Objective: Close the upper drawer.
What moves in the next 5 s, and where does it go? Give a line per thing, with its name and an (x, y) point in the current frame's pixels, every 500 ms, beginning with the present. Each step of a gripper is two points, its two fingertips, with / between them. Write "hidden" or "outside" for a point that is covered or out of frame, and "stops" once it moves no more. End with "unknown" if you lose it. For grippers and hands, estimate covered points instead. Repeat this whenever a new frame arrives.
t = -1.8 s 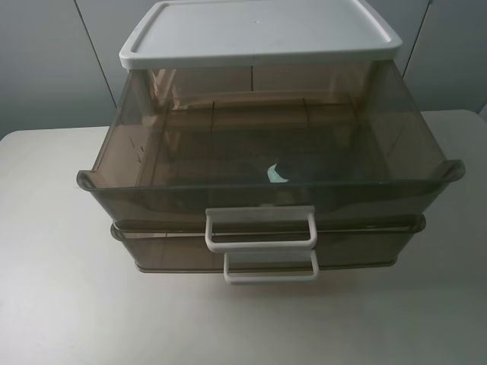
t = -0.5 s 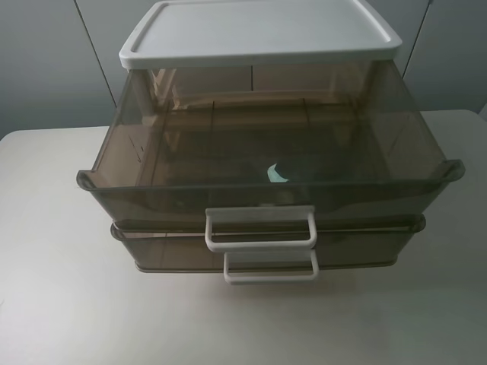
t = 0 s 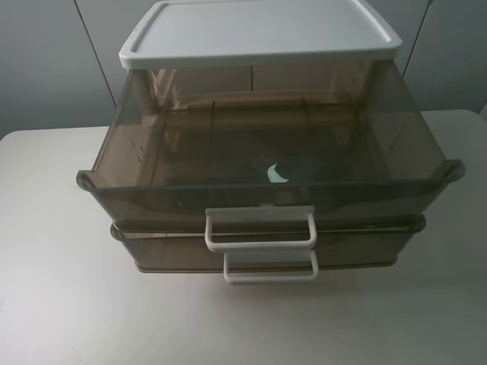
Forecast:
translucent brown drawer with white handle: (266, 151) (266, 151) (266, 151) (266, 151) (266, 151) (267, 150) (267, 146) (267, 142) (266, 136) (264, 121) (264, 114)
black robot gripper: outside (411, 60)/(386, 174) (346, 114)/(321, 240) (281, 168)/(257, 306) (254, 210)/(236, 342) (264, 225)/(253, 338) (265, 214)/(254, 321) (260, 209)/(247, 310) (256, 201)/(245, 298) (259, 172)/(253, 265) (258, 153)/(250, 243)

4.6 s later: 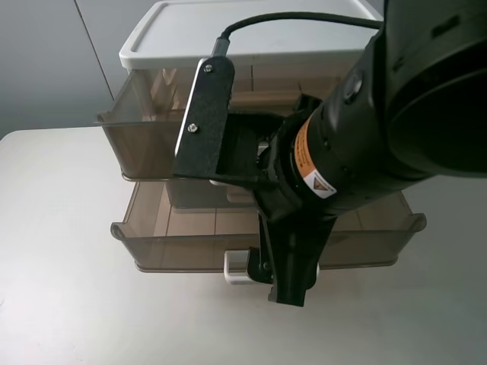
translucent brown drawer with white handle: (264, 119) (263, 113) (263, 107) (262, 102) (262, 98) (261, 93) stops
translucent brown drawer with white handle: (266, 204) (264, 199) (263, 194) stops
black robot gripper: (260, 166)/(254, 259) (257, 150)/(249, 240) (254, 134)/(245, 221) (253, 121)/(243, 204) (254, 109)/(243, 188) (254, 97)/(243, 173) (248, 91)/(234, 165) (257, 77)/(243, 164) (367, 65)/(340, 114) outside outside

